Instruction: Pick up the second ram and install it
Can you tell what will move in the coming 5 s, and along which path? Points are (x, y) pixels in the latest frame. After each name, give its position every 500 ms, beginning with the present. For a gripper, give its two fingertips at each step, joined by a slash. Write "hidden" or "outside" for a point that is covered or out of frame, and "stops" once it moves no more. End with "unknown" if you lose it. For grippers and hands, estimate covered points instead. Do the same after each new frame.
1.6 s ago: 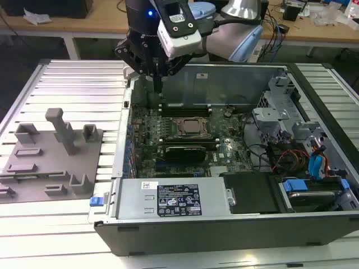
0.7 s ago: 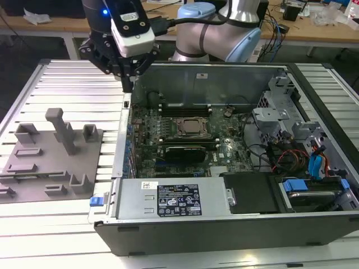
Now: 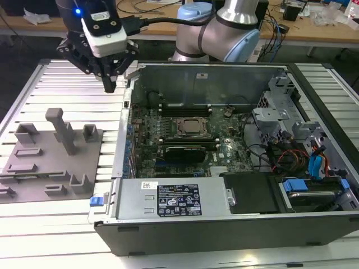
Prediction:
black two-finger gripper: (107, 92)/(112, 92) (99, 92)/(103, 92) (92, 93)/(96, 93) (88, 93)/(92, 93) (84, 93)/(88, 93) (78, 93)/(83, 93) (70, 93)/(74, 93) (62, 93)/(67, 93) (56, 93)/(61, 93) (44, 93)/(49, 93) (32, 95)/(36, 94)

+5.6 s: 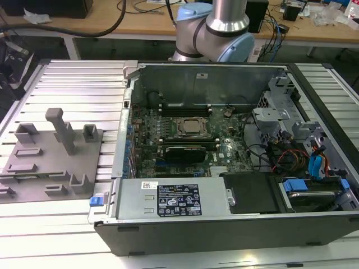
black two-finger gripper: (16, 99)/(20, 99) (8, 107)/(12, 106) (2, 113)/(6, 112) outside outside outside outside outside outside outside outside

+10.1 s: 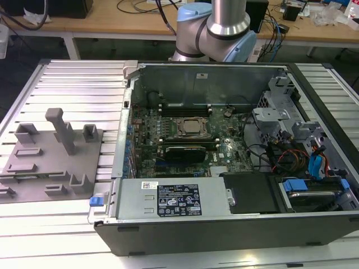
black two-finger gripper: outside outside outside (0, 145)/(1, 133) (3, 151)/(6, 138) (7, 156)/(11, 143) (10, 162)/(16, 148) (13, 167)/(21, 153) (18, 171)/(25, 157) (21, 173)/(28, 160) (25, 176)/(32, 163)

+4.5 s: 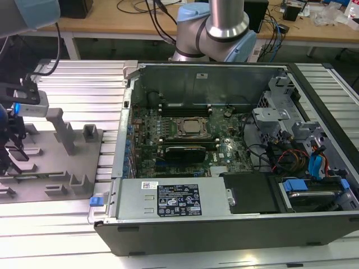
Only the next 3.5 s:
black two-finger gripper: (21, 173)/(28, 160) (25, 176)/(32, 163) (28, 178)/(34, 165) (30, 180)/(36, 167) (32, 181)/(38, 168) (34, 182)/(39, 170) (36, 183)/(40, 172) (37, 180)/(39, 175)

